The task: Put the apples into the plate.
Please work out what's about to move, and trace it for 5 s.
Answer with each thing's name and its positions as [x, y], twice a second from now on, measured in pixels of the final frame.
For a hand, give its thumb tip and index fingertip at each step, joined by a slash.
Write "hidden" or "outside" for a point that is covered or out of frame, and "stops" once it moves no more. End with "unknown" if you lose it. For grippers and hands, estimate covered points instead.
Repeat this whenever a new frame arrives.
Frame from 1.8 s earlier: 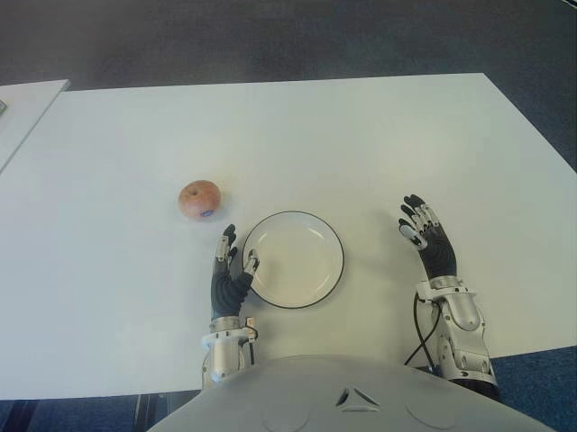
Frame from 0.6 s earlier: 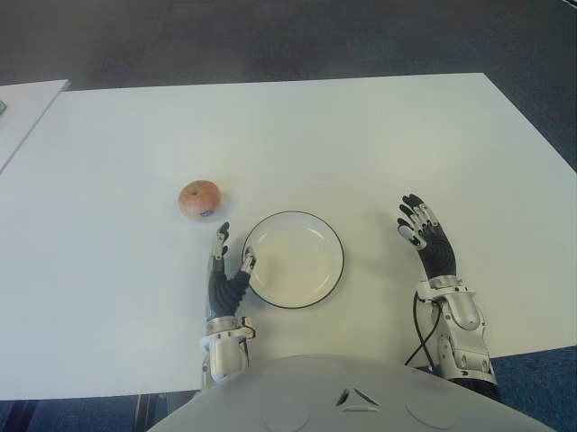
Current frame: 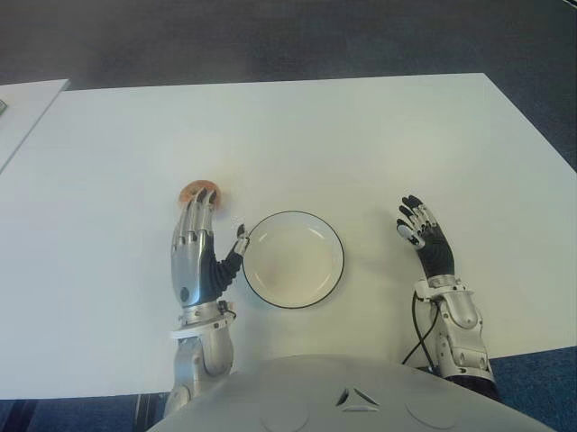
left robot hand: [243, 226]/[215, 191] [251, 225]/[216, 186] [237, 221]/[207, 179] [223, 218]/[197, 172] [226, 218]/[203, 175] [232, 216]/[210, 174] [234, 214]/[211, 171] [234, 208]/[212, 167] [235, 206]/[214, 165] [235, 202]/[215, 160] [234, 201]/[215, 158]
right robot hand: [398, 225]/[411, 196] [398, 225]/[411, 195] [399, 224]/[412, 194] [399, 223]/[412, 192] [404, 224]/[416, 192] [406, 224]/[419, 193] [407, 224]/[420, 193] [407, 223]/[419, 191] [404, 222]/[419, 191] [413, 222]/[426, 190] [423, 224]/[436, 192]

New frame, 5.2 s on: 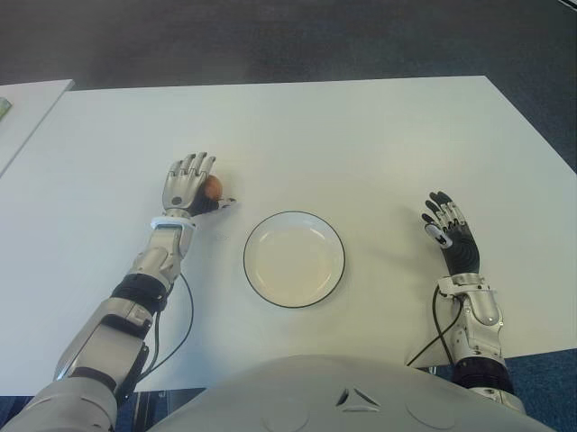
red apple: [203, 191] [201, 189] [194, 188] [190, 187] [187, 189] [183, 191] [187, 194] [213, 167] [259, 181] [303, 201] [320, 230]
left robot hand: [234, 201]/[215, 158] [231, 202]/[213, 160] [218, 204]/[203, 167] [213, 205]/[199, 169] [211, 206]/[195, 171] [209, 208]/[191, 173] [214, 212]/[194, 176] [242, 191]/[224, 143] [284, 209]/[273, 154] [324, 233]/[321, 173] [335, 263]/[340, 206]
right robot hand: [426, 225]/[439, 193] [432, 225]/[445, 193] [436, 220]/[448, 190] [438, 216]/[450, 188] [435, 215]/[448, 187] [431, 215]/[443, 186] [427, 215]/[440, 185] [420, 212]/[432, 182] stops

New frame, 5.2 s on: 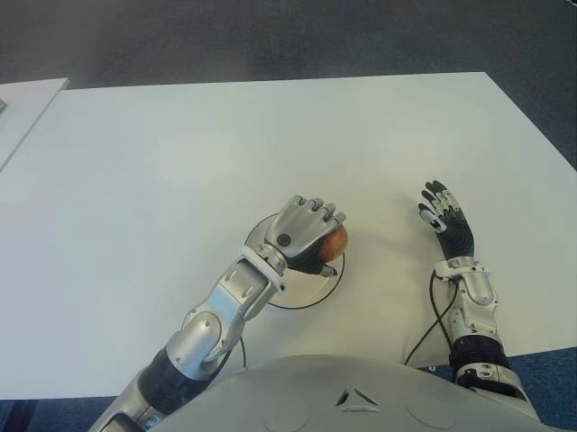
red apple: [324, 240] [320, 253] [314, 255] [309, 257] [303, 259] [299, 252] [302, 252] [306, 255] [301, 261] stops
left robot hand: [336, 274]/[344, 218] [333, 285]/[340, 231] [327, 287]/[334, 234] [321, 289]/[327, 236] [316, 291]/[321, 239] [313, 282]/[316, 231] [319, 274]/[315, 223] [326, 268]/[314, 214] [326, 268]/[320, 206] [326, 268]/[320, 207] [318, 251]/[302, 194]

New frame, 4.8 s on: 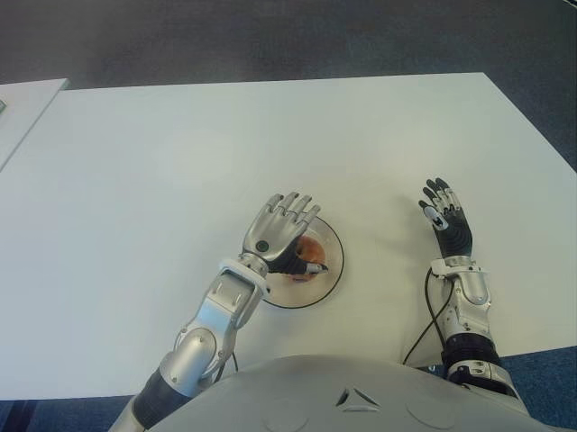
left robot hand: [326, 268]/[319, 207] [306, 225]/[276, 174] [280, 215]/[241, 172] [256, 230]/[218, 194] [253, 240]/[220, 207] [252, 243]/[223, 215] [250, 245]/[223, 222] [251, 241]/[225, 221] [244, 239]/[220, 221] [241, 235]/[218, 219] [235, 242]/[218, 222]
right robot hand: [425, 208]/[438, 179] [425, 209]/[438, 180] [420, 210]/[432, 181] [416, 212]/[427, 183] [416, 212]/[426, 184] [416, 212]/[427, 184] [417, 212]/[427, 184] [406, 226]/[417, 188] [394, 242]/[400, 202] [389, 252]/[391, 213] [391, 253]/[386, 214]

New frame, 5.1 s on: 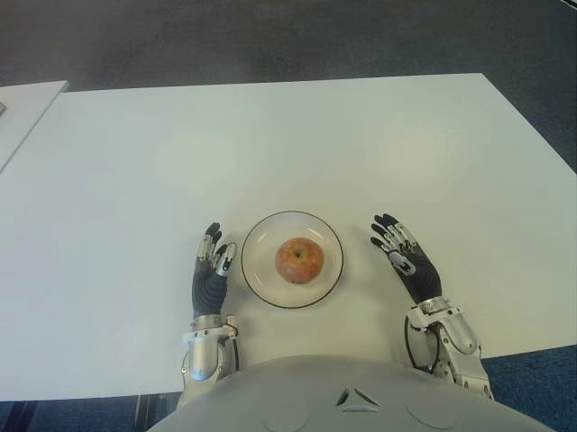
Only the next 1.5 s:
right robot hand: [391, 254]/[385, 214] [381, 240]/[375, 203] [364, 234]/[364, 193] [355, 234]/[358, 192]

